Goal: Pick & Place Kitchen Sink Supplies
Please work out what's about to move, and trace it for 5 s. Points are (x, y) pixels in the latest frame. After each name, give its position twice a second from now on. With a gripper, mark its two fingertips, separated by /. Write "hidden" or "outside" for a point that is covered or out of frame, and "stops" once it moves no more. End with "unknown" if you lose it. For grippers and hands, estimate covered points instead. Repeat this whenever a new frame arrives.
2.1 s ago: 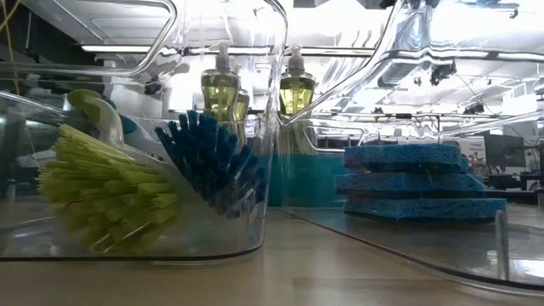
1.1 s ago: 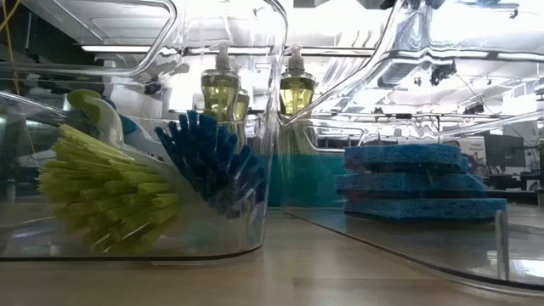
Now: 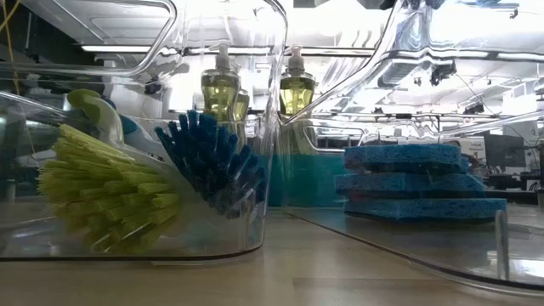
robot's right gripper: outside/(381, 8) outside/(381, 8) outside/(382, 8) outside/(383, 7) outside outside outside outside outside outside outside

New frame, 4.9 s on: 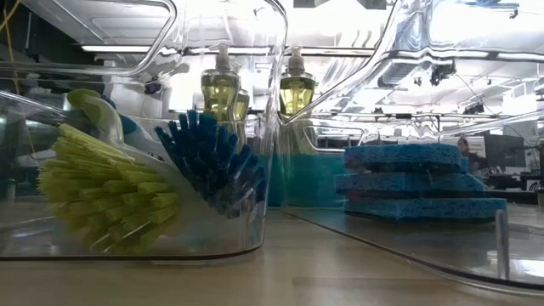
blue sponge: hidden hidden hidden hidden hidden hidden hidden hidden (428, 20) (442, 14) hidden

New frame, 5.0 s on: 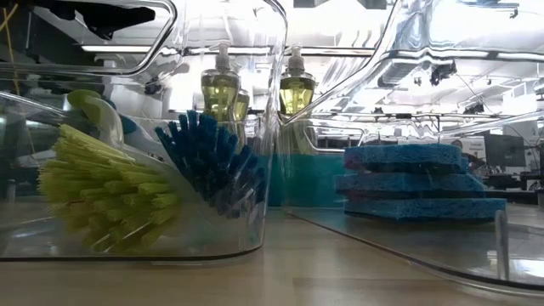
blue sponge: hidden (342, 3) (381, 65) (400, 108) (402, 127) (400, 126) (402, 128) (410, 136) stops
robot's left gripper: outside outside outside outside outside outside outside outside outside outside (139, 12)/outside
robot's right gripper: outside outside (421, 54)/(421, 54) (425, 97)/(425, 97) (415, 111)/(418, 119) (414, 102)/(422, 126) (409, 90)/(419, 119) (421, 76)/(431, 102) (403, 18)/(407, 44) (392, 8)/(394, 31) outside/(397, 15)

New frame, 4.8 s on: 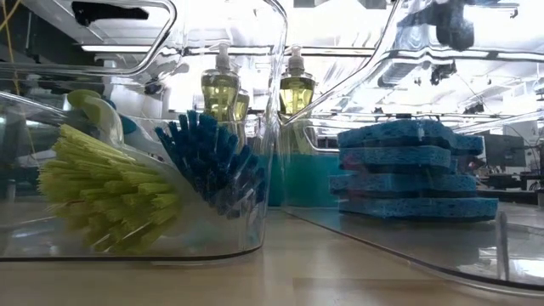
red dish brush: hidden hidden hidden hidden hidden hidden hidden hidden hidden (42, 190) (24, 180)
robot's left gripper: outside (128, 35)/(133, 16) (102, 90)/(90, 83) (107, 116)/(64, 115) (101, 150)/(56, 148) (111, 156)/(68, 156) (127, 161)/(87, 160) (112, 173)/(69, 170) (99, 181)/(72, 179) (72, 177)/(62, 175) (57, 159)/(47, 157)
robot's right gripper: (391, 3)/(393, 24) outside/(410, 7) (411, 2)/(415, 15) (400, 15)/(404, 28) stops

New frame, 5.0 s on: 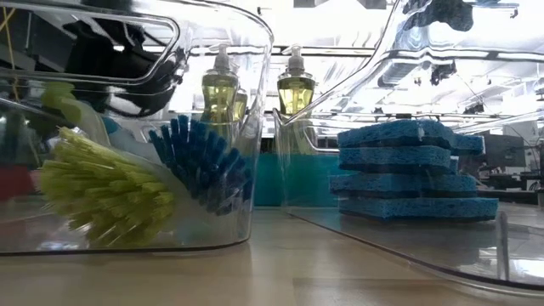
green dish brush: (107, 173) (107, 173) (111, 158) (99, 146) (109, 131) (109, 134) (106, 140) (85, 158) (58, 176) stops
blue dish brush: (189, 166) (189, 166) (185, 166) (175, 178) (172, 181) (172, 182) (172, 183) (167, 182) (159, 180) stops
red dish brush: (24, 180) (27, 125) (99, 69) (134, 73) (146, 75) (148, 71) (149, 68) (148, 65) (156, 54) (173, 43) hidden
robot's left gripper: (57, 159)/(47, 157) (66, 115)/(57, 112) (117, 74)/(109, 72) (138, 70)/(131, 69) (149, 61)/(143, 61) (153, 58)/(147, 59) (155, 64)/(149, 64) (155, 54)/(148, 55) (165, 36)/(159, 38) outside/(167, 2) outside
robot's right gripper: (400, 13)/(404, 27) (401, 12)/(404, 26) (403, 10)/(405, 25) (404, 11)/(405, 26) (404, 11)/(406, 26) (405, 13)/(407, 28) (404, 15)/(406, 29) (405, 17)/(408, 31) (405, 17)/(408, 31) (405, 17)/(408, 31) outside/(384, 3)

